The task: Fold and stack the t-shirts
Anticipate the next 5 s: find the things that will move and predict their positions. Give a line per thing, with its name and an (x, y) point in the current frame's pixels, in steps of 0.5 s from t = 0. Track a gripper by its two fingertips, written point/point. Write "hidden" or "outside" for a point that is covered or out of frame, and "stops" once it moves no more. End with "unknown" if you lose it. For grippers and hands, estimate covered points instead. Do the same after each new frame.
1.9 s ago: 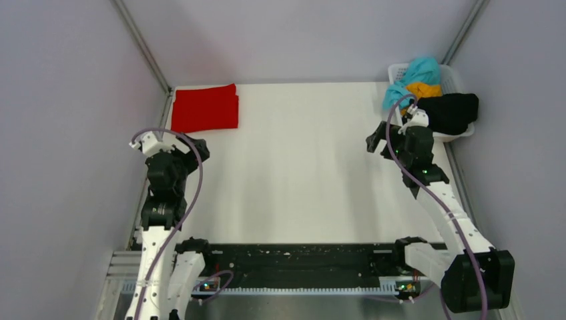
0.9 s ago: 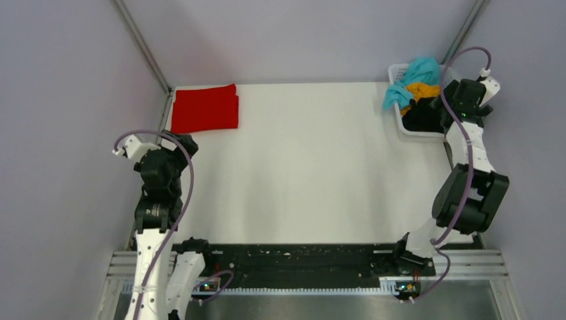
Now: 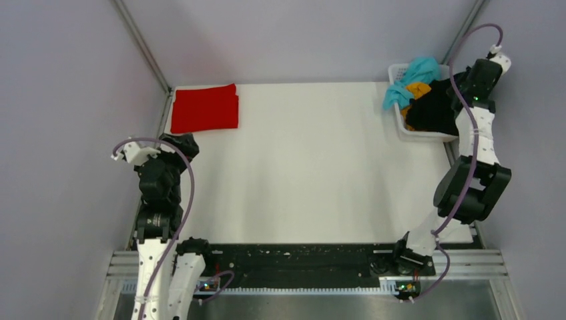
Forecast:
black t-shirt: (438, 108) (421, 38) (294, 105) (304, 159) (304, 159) (304, 159) (301, 159) (297, 161) (291, 144) (300, 146) (314, 147)
robot's left gripper: (172, 152)/(189, 133) (176, 155)/(193, 136) (178, 169)/(195, 149) (216, 176)/(234, 160) (260, 197)/(281, 190) (274, 188)/(276, 188) (268, 187)/(268, 187) (261, 187)/(261, 187) (231, 148)/(231, 148) (190, 123)/(190, 123) (156, 113)/(156, 113)
robot's right gripper: (455, 88)/(457, 90) outside (323, 72)/(329, 69) (345, 134)/(370, 137) (317, 135)/(340, 127) (280, 128)/(298, 117) (268, 140)/(283, 127) (281, 133)/(282, 132) (322, 88)/(323, 88) (390, 50)/(391, 49) (491, 22)/(492, 21)

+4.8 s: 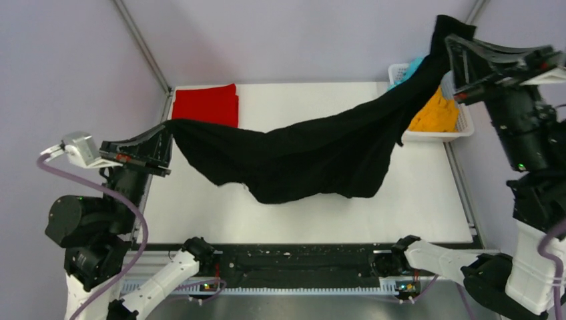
black t-shirt: (318, 147) (304, 147) (297, 154) (300, 164) (302, 163) (305, 160) (308, 155) stops
robot's left gripper: (172, 120)/(172, 120) (149, 58)/(149, 58) (210, 69)/(210, 69) (216, 87)/(238, 79) (238, 135)/(261, 129) (242, 145)/(263, 139) (259, 118)/(279, 113) (267, 110)/(285, 104) (253, 142)/(277, 135) (257, 221)/(276, 214) (263, 212)/(265, 212)
robot's right gripper: (449, 32)/(450, 31) (475, 9)/(476, 9) (380, 77)/(381, 77) (353, 95)/(377, 97) (346, 129)/(369, 132) (349, 155)/(372, 159) (354, 154)/(377, 160) (356, 153)/(379, 161) (360, 146)/(383, 155) (357, 159)/(380, 167) (359, 159)/(382, 167)

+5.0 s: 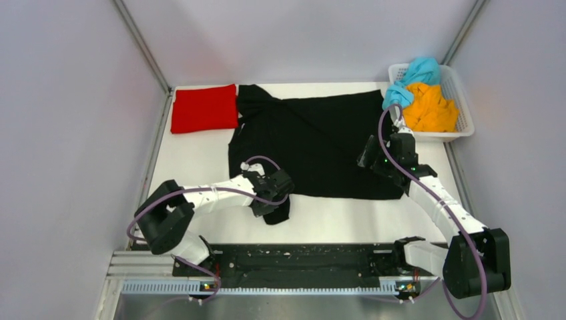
robot's left gripper: (264, 211)/(264, 211) (240, 231)/(263, 230) (244, 197)/(269, 188) (252, 137)/(273, 127) (250, 127)/(269, 118) (248, 115)/(265, 105) (250, 110)/(266, 100) (254, 120)/(276, 113) (248, 205)/(271, 198) (247, 229)/(265, 217) (258, 216)/(258, 216)
robot's right gripper: (359, 159)/(382, 167) (361, 163)/(385, 171) (361, 164)/(385, 171) (352, 138)/(375, 145) (346, 120)/(368, 125) (356, 114)/(377, 121) (353, 113)/(374, 119) (341, 106)/(365, 109) (386, 175)/(409, 190) (386, 194)/(403, 209) (389, 188)/(402, 201)

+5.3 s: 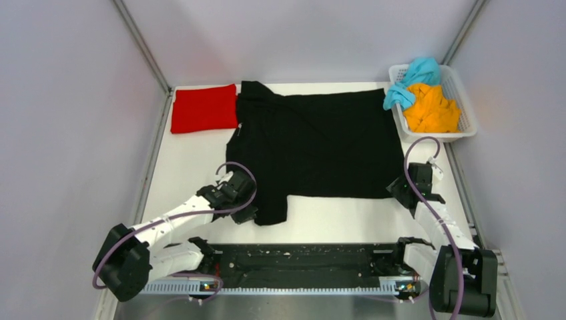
robot's left gripper: (255, 217)/(255, 217) (256, 219)/(256, 219) (252, 227)/(252, 227) (254, 224)/(254, 224) (259, 174)/(259, 174) (257, 150)/(257, 150) (258, 141)/(258, 141) (254, 134)/(272, 125) (254, 164)/(274, 154) (251, 173)/(271, 163) (257, 155)/(276, 145)
robot's right gripper: (391, 187)/(399, 195) (395, 192)/(396, 192) (398, 197)/(399, 197) (396, 206)/(396, 207) (394, 190)/(394, 190) (395, 170)/(396, 171) (393, 165)/(393, 166) (388, 142)/(409, 158) (362, 159)/(384, 170) (376, 144)/(399, 153) (344, 151)/(368, 156)

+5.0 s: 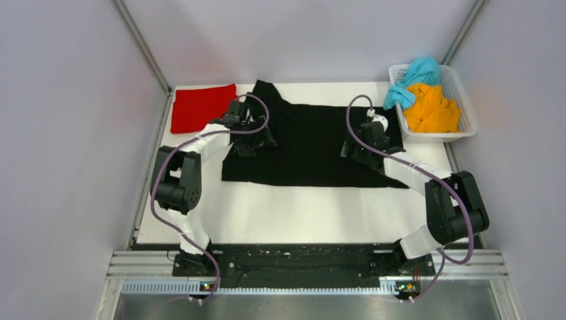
black t-shirt: (315, 144) (311, 155) (303, 183) (302, 189) stops
robot's left gripper: (257, 155)/(276, 145) (254, 172)/(272, 161) (243, 211)/(262, 198) (239, 215)/(259, 200) (243, 174)/(264, 163) (247, 138)/(268, 130) (250, 107)/(271, 102) (250, 116)/(269, 111) (255, 117)/(263, 115) (261, 118)/(261, 118) (255, 126)/(255, 126)
robot's right gripper: (345, 150)/(368, 156) (336, 165)/(359, 171) (331, 203)/(353, 206) (333, 209)/(357, 213) (331, 191)/(353, 197) (346, 155)/(369, 163) (350, 156)/(374, 164) (351, 158)/(374, 166) (351, 158)/(375, 166) (355, 159)/(380, 167) (364, 145)/(388, 153)

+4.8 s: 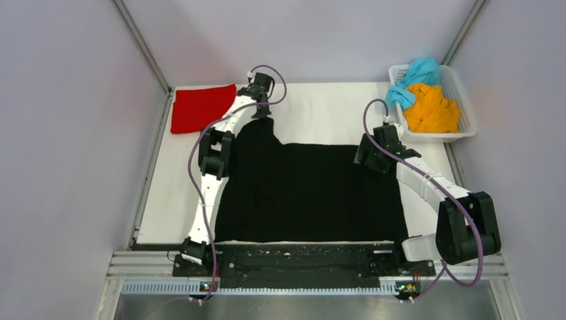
black t-shirt: (302, 189) (302, 189) (302, 190) (302, 190) (302, 190) (302, 192) (305, 199) (306, 204) stops
robot's left gripper: (260, 118)/(260, 118) (253, 116)/(253, 116) (251, 124)/(251, 124) (250, 128)/(250, 128) (249, 125)/(249, 125) (249, 138)/(249, 138) (242, 165)/(242, 165) (237, 183)/(237, 183) (236, 227)/(252, 222) (243, 205)/(265, 196) (258, 198)/(280, 188)
robot's right gripper: (359, 159)/(384, 166) (366, 135)/(389, 142) (371, 140)/(391, 146) (384, 149)/(391, 152) (386, 150)/(386, 150) (389, 149)/(389, 149) (393, 154)/(394, 154) (397, 160)/(397, 160) (389, 176)/(405, 183) (361, 164)/(384, 173) (347, 169)/(369, 177)

